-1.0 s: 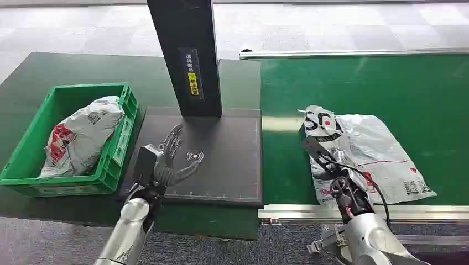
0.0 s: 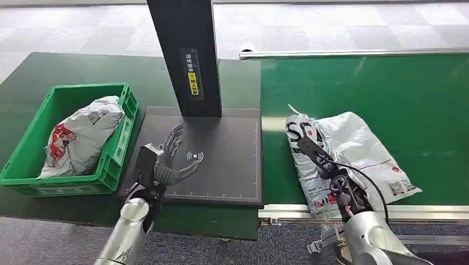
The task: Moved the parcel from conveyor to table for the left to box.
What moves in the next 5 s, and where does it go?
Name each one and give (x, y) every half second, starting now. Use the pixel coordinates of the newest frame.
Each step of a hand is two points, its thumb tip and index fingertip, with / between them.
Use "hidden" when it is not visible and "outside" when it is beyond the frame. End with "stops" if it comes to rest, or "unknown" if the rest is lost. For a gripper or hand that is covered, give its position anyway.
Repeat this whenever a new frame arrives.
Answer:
large white SF mailer bag: (346, 162) (333, 151) (329, 135) (330, 116) (286, 108) (228, 167) (225, 170) (224, 170) (224, 170) (224, 170) (210, 158)
left robot hand: (199, 162)/(181, 125) (196, 164)/(177, 126) (169, 153)/(136, 122) (127, 134)/(70, 115) (76, 118)/(6, 116) (63, 114)/(2, 117) (75, 117)/(1, 115) (118, 130)/(72, 123) (161, 142)/(142, 131) (204, 154)/(212, 138) (186, 146)/(185, 132)
right robot hand: (308, 149)/(318, 138) (316, 134)/(325, 123) (318, 118)/(328, 109) (315, 103)/(327, 96) (266, 104)/(276, 97) (202, 178)/(210, 168) (191, 158)/(203, 148) (217, 145)/(238, 126) (244, 133)/(273, 105) (270, 120)/(309, 83) (278, 128)/(300, 92)

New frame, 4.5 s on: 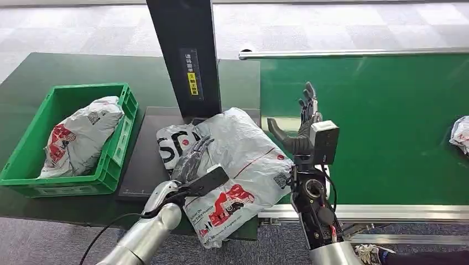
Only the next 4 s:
large white SF mailer bag: (224, 170) (210, 158) (197, 145) (160, 136) (116, 129) (73, 121) (77, 122) (80, 122) (82, 123)
white mailer bag with red print: (466, 137) (464, 139) (462, 142) (460, 143) (457, 144) (455, 146) (451, 147) (447, 148) (444, 149)
left robot hand: (204, 154)/(212, 138) (186, 146)/(185, 132) (167, 138)/(159, 126) (134, 131)/(122, 120) (97, 124)/(82, 114) (61, 117)/(42, 108) (52, 111)/(28, 115) (44, 106)/(13, 122) (39, 102)/(4, 126)
right robot hand: (270, 120)/(309, 83) (278, 128)/(300, 92) (286, 135)/(291, 100) (278, 139)/(286, 102) (266, 141)/(282, 103) (254, 143)/(278, 103) (252, 141)/(278, 100) (251, 138)/(277, 98) (250, 136)/(277, 96)

